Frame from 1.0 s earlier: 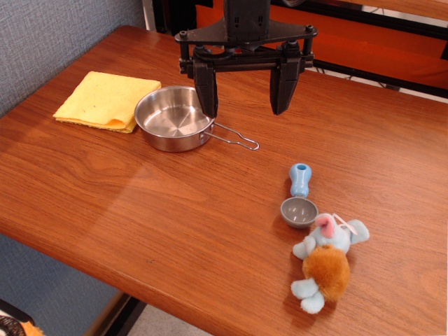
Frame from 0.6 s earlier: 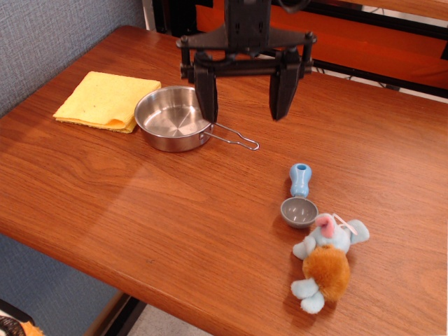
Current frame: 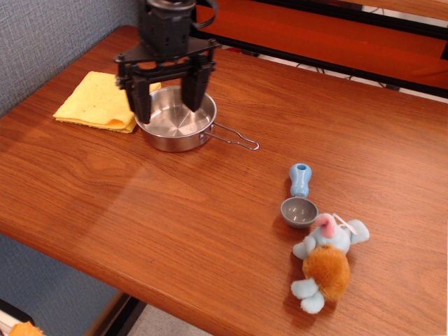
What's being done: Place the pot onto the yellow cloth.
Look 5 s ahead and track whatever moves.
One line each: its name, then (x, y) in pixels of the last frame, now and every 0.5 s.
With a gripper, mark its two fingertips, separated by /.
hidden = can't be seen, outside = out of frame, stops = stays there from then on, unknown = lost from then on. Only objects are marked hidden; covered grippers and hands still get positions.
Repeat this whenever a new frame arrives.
small steel pot: (177, 119) (177, 119) (177, 119) (177, 115) (178, 110) (161, 72) (110, 69) (109, 86) (109, 92) stops
black robot gripper: (145, 123)/(193, 111) (128, 138)/(166, 118) (130, 161)/(161, 136) (145, 149)/(161, 135) (157, 139)/(162, 134) (139, 105)/(145, 100) (93, 102)/(99, 97) (93, 116)/(99, 111) (87, 111)/(102, 101) (130, 86)/(167, 74) (224, 104)/(274, 102)

